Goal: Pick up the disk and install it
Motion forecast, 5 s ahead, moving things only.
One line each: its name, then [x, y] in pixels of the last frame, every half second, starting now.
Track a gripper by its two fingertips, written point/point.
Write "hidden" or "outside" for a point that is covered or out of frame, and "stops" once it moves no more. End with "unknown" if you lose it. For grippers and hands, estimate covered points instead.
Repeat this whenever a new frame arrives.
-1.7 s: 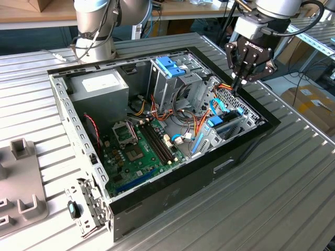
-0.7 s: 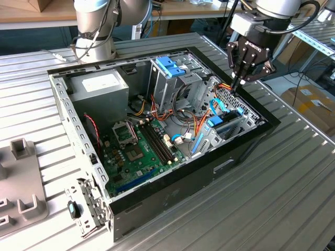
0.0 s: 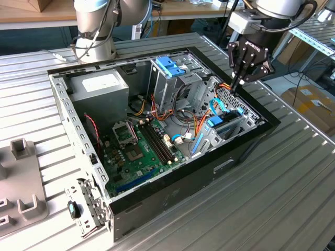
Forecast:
SATA power cable connector: [233, 90] [234, 92] [235, 94] [237, 95] [237, 95] [236, 96] [234, 98] [234, 99] [233, 100] stops
gripper: [235, 87]/[237, 88] [237, 88]/[238, 89] [239, 91]/[241, 92] [240, 91]/[241, 93] [240, 92]/[242, 93] [240, 93]/[242, 95] [238, 94]/[239, 96] [236, 96]/[237, 98] [236, 97]/[237, 98] [237, 97]/[238, 99] [238, 98]/[239, 100]

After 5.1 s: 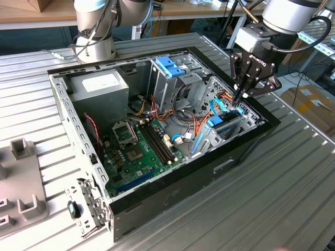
SATA power cable connector: [234, 103] [234, 103] [233, 104] [231, 107] [231, 107] [231, 108] stops
gripper: [238, 98]/[239, 100] [238, 98]/[239, 100] [237, 99]/[239, 101] [235, 101]/[237, 103] [235, 103]/[236, 104] [234, 103]/[236, 105] [234, 104]/[236, 105] stops

